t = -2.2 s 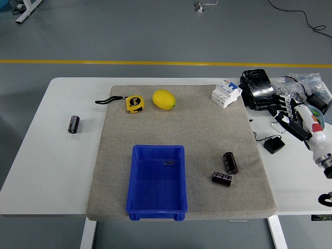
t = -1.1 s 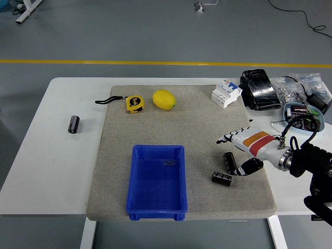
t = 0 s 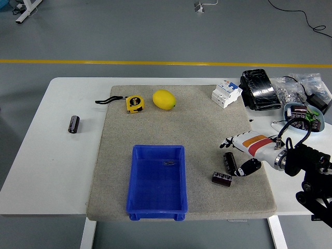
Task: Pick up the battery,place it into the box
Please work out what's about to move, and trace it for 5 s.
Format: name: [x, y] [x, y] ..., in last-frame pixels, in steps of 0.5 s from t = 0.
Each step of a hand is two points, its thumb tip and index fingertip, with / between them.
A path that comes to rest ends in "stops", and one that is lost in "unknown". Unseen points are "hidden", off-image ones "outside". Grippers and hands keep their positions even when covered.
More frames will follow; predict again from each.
black cylindrical battery: [230, 163] [231, 163] [232, 164] [232, 162] [211, 150] [170, 159] [159, 163] [170, 169] stops
white and black robot hand: [233, 174]/[220, 147] [233, 176]/[223, 150] [234, 177]/[226, 154] [234, 174]/[228, 152] [213, 164]/[205, 140] [174, 173]/[161, 147] [155, 176]/[129, 139] [162, 165]/[134, 120] [191, 166]/[175, 131] [207, 174]/[200, 146] [213, 180]/[210, 153]

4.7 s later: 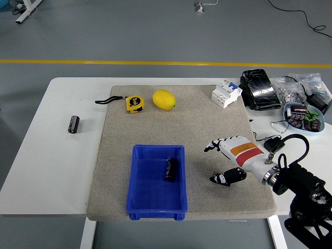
white and black robot hand: [210, 179]/[204, 151] [216, 180]/[213, 155] [215, 185]/[216, 163] [215, 188]/[219, 169] [215, 186]/[219, 172] [216, 185]/[220, 173] [218, 184]/[219, 171] [218, 184]/[220, 172] [217, 185]/[218, 173] [214, 185]/[215, 172] [210, 186]/[211, 172]

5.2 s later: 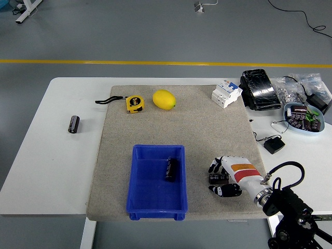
black cylindrical battery: [218, 178] [219, 181] [218, 177] [219, 177] [220, 176] [218, 167] [197, 164] [165, 180] [154, 189] [154, 188] [153, 195]
white and black robot hand: [209, 187]/[209, 172] [208, 188]/[210, 175] [212, 183]/[214, 171] [212, 183]/[214, 170] [213, 182]/[214, 169] [210, 173]/[212, 160] [189, 171]/[190, 156] [158, 189]/[156, 173] [149, 198]/[145, 182] [149, 194]/[145, 176] [148, 192]/[143, 172]

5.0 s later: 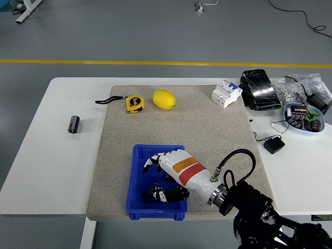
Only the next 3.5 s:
black cylindrical battery: [153, 195] [147, 205] stops
white and black robot hand: [148, 192]/[143, 172] [143, 197]/[138, 150] [173, 152]/[178, 109] [224, 110]/[238, 80] [275, 89]/[275, 84] [283, 99]/[273, 99] [286, 97]/[274, 95] [283, 99]/[273, 98]

